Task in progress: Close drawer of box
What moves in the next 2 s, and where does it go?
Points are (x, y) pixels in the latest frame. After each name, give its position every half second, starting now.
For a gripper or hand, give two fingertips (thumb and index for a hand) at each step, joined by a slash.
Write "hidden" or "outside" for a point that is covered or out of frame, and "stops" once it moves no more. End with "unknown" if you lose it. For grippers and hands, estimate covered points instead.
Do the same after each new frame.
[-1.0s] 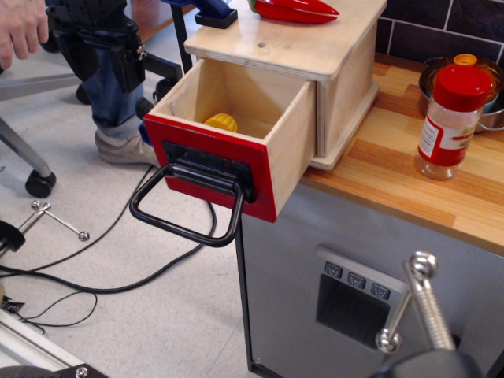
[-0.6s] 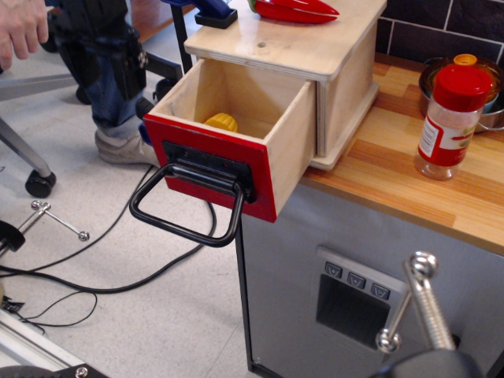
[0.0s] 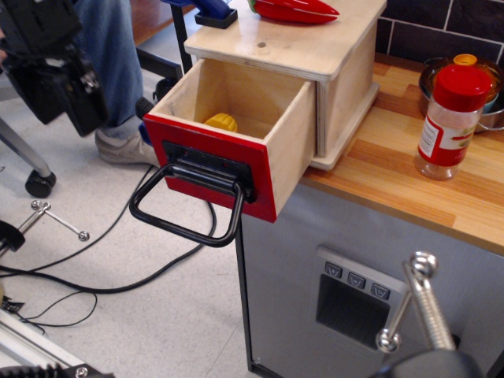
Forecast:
wooden drawer with red front: (230, 143) (230, 143) (230, 143) (246, 124) (261, 107)
black robot gripper: (47, 122)/(88, 134) (106, 154)/(157, 167) (152, 165)/(206, 179) (175, 142)/(228, 156) (201, 109)/(254, 120)
human hand: (0, 54)/(2, 67) (0, 53)/(4, 68) (0, 52)/(3, 71) (10, 43)/(25, 62) (10, 39)/(28, 60)

